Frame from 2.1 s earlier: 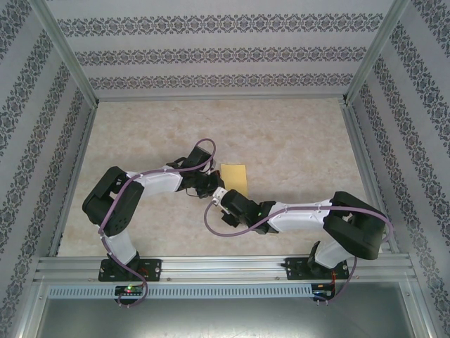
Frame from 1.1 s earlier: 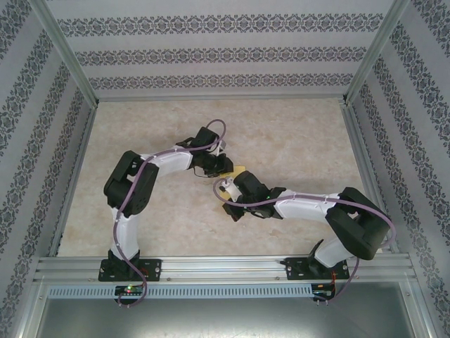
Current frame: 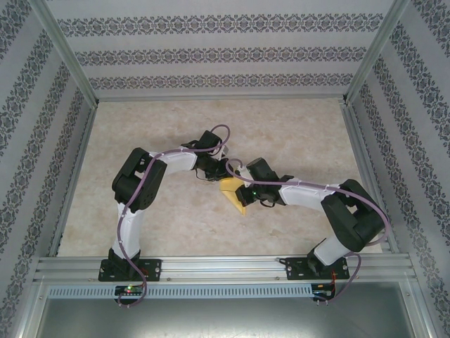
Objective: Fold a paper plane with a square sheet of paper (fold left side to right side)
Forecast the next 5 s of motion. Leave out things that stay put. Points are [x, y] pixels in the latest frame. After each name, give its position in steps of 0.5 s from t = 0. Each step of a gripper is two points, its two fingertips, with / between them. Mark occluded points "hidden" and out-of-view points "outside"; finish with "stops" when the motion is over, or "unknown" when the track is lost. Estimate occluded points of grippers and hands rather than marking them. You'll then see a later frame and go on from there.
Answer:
robot's left gripper: [231, 178]/[233, 178] [231, 178]/[233, 178] [231, 178]/[233, 178] [231, 178]/[233, 178] [230, 177]/[234, 176] [222, 168]/[224, 167] [234, 186]/[236, 186] [231, 193]/[233, 192] stops
robot's right gripper: [238, 195]/[238, 194] [240, 194]/[241, 194] [242, 193]/[243, 193] [242, 193]/[242, 193] [242, 194]/[242, 194] [242, 194]/[242, 194] [242, 194]/[242, 194] [242, 194]/[242, 194] [241, 193]/[244, 192] [236, 194]/[240, 194] [234, 207]/[238, 207]

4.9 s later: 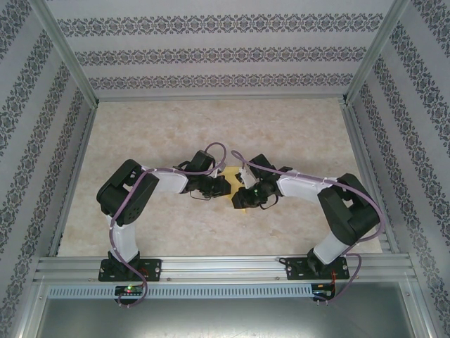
robot's left gripper: [230, 193]/[231, 193] [230, 193]/[231, 193] [230, 194]/[231, 193] [230, 193]/[231, 193] [230, 193]/[231, 193] [230, 193]/[232, 193] [233, 192]/[235, 192] [237, 204]/[238, 204] [236, 204]/[237, 204] [225, 192]/[226, 192] [211, 182]/[214, 181]
robot's right gripper: [234, 207]/[238, 206] [235, 209]/[240, 209] [236, 212]/[240, 212] [240, 218]/[242, 218] [239, 209]/[240, 210] [242, 212]/[242, 212] stops

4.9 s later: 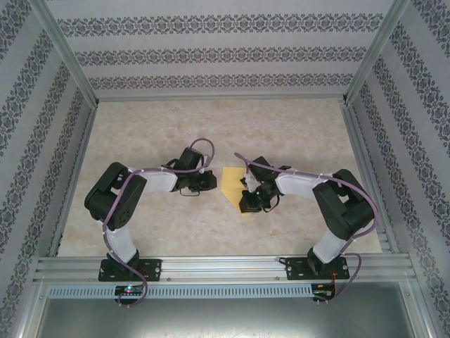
robot's left gripper: [214, 185]/[216, 184] [209, 179]/[219, 177] [214, 192]/[225, 187] [220, 193]/[230, 188] [229, 189]/[233, 187] [234, 186]/[237, 185] [234, 186]/[237, 184] [232, 185]/[237, 183] [224, 186]/[233, 181] [215, 180]/[222, 175] [227, 186]/[233, 182]
robot's right gripper: [243, 212]/[243, 212] [242, 188]/[253, 189] [241, 190]/[246, 190] [245, 192]/[246, 192] [245, 191]/[249, 191] [239, 200]/[249, 196] [236, 205]/[246, 201] [239, 204]/[244, 202] stops

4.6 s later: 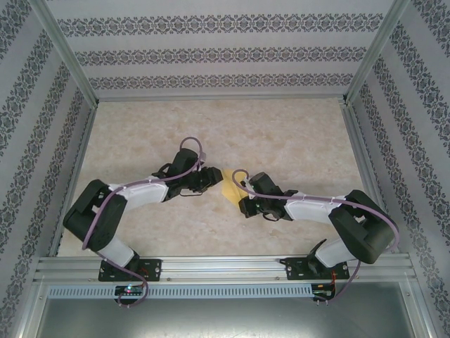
robot's left gripper: [217, 182]/[223, 178] [229, 186]/[234, 182] [232, 189]/[239, 185] stops
robot's right gripper: [241, 206]/[243, 205] [242, 204]/[243, 204] [241, 204]/[242, 204] [240, 205]/[243, 205] [241, 195]/[248, 196] [242, 186]/[246, 188] [240, 185]/[242, 186] [241, 187]/[242, 187] [245, 187]/[245, 187] stops

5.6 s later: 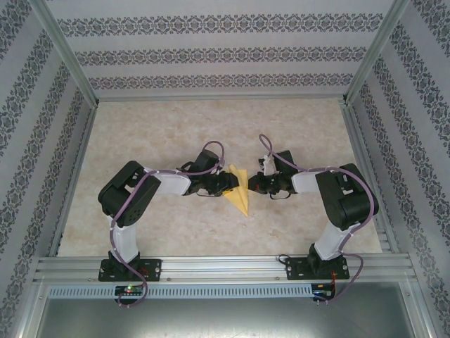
robot's left gripper: [232, 190]/[239, 186] [236, 180]/[241, 178] [242, 182]/[246, 180] [239, 185]/[242, 184] stops
robot's right gripper: [247, 187]/[247, 187] [247, 187]/[247, 187] [247, 187]/[247, 187] [247, 187]/[247, 187] [247, 187]/[247, 187] [248, 179]/[252, 179] [237, 201]/[239, 201] [240, 207]/[243, 207] [241, 210]/[244, 210] [242, 211]/[245, 211] [244, 215]/[246, 215]

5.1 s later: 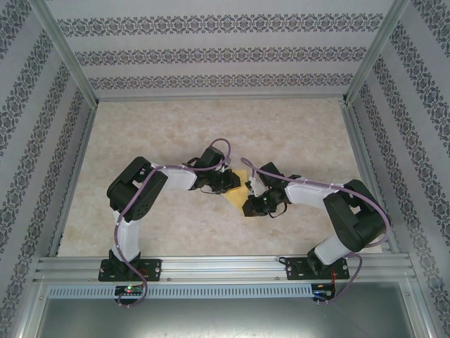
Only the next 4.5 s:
robot's left gripper: [237, 188]/[240, 186] [237, 188]/[240, 186] [237, 188]/[240, 186] [237, 188]/[240, 186] [236, 190]/[238, 189] [243, 194]/[243, 194] [241, 194]/[242, 193] [229, 177]/[230, 177] [218, 165]/[219, 164] [235, 172]/[236, 172]
robot's right gripper: [244, 215]/[246, 215] [249, 219]/[251, 219] [241, 201]/[243, 201] [244, 203]/[246, 203] stops

